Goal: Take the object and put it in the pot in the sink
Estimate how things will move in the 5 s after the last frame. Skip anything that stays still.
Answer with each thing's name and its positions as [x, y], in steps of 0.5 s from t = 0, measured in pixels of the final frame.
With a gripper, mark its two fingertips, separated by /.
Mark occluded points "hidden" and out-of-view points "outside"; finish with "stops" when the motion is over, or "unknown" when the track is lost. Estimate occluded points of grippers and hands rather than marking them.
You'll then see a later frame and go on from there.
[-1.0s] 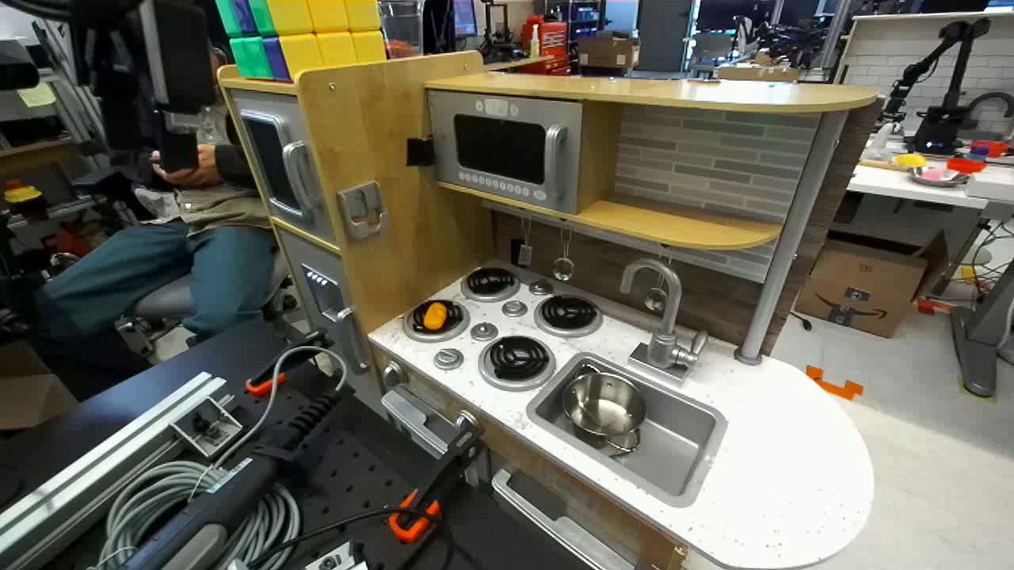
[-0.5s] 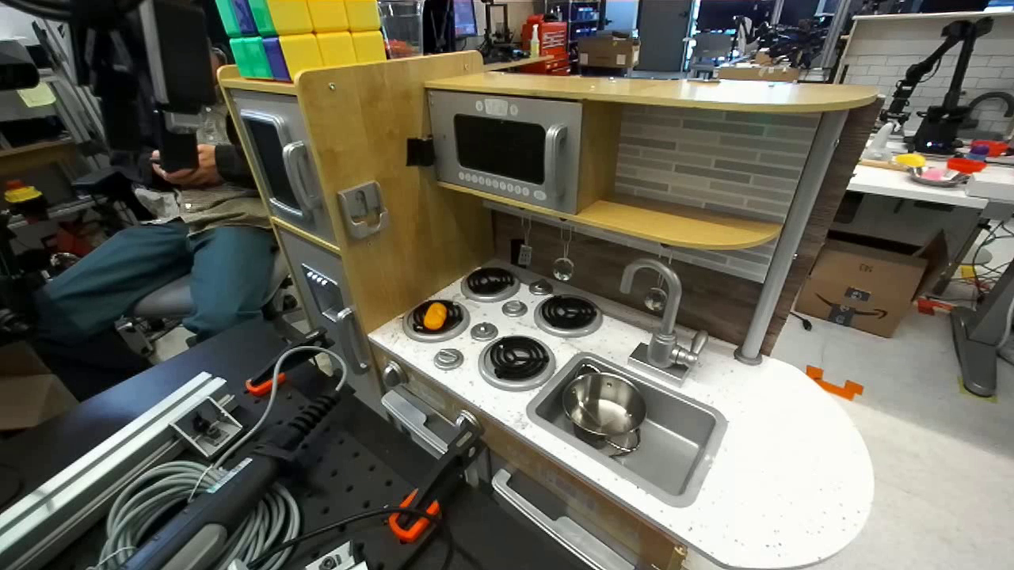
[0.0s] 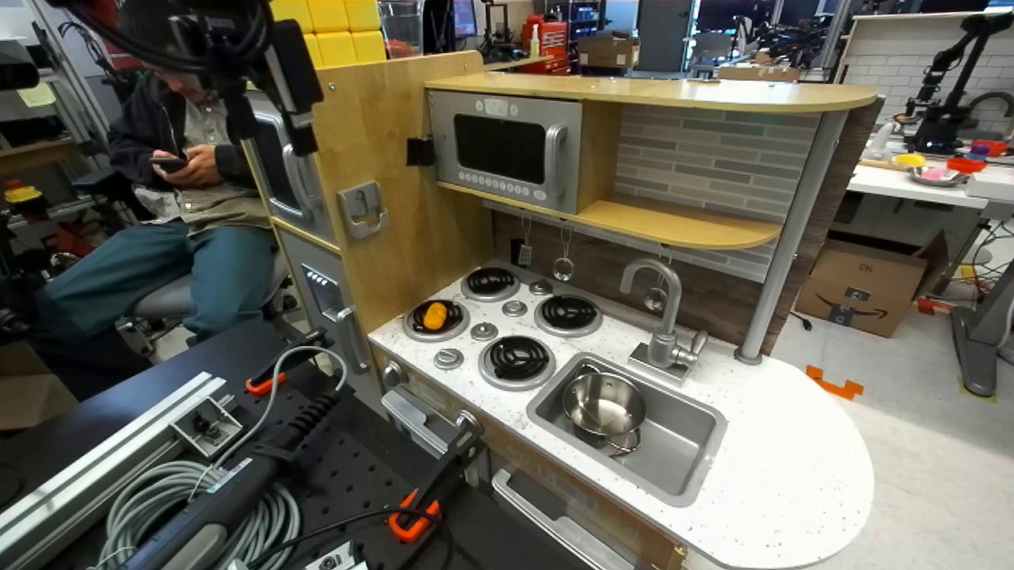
gripper: [309, 151]/[256, 137] [371, 137]/[317, 126] [387, 128]/[311, 125] [387, 138]/[303, 148] [392, 146]/[312, 157] [424, 205]/[360, 225] [459, 245]/[402, 262] [458, 249]/[401, 263] [448, 282]/[398, 279] [465, 297]/[420, 293] [463, 310]/[421, 308]

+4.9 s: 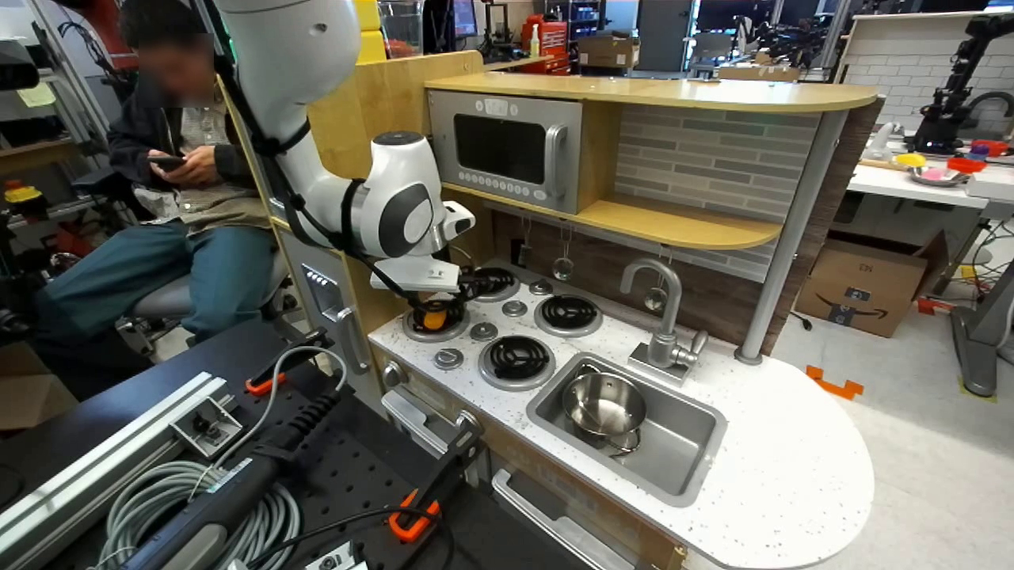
orange toy food: [434, 317] [445, 317] [478, 339] [523, 371] [568, 404] [577, 405] [581, 402] [585, 411] [591, 412] [595, 419] [596, 427]
gripper: [462, 308]/[420, 307] [461, 317]/[438, 316] [473, 306]/[454, 305] [543, 335]/[522, 332] [596, 408]/[575, 399] [594, 415]/[576, 405] [598, 410]/[582, 398] [606, 425]/[589, 409] [621, 428]/[588, 402] [599, 373]/[562, 348] [572, 347]/[532, 324]

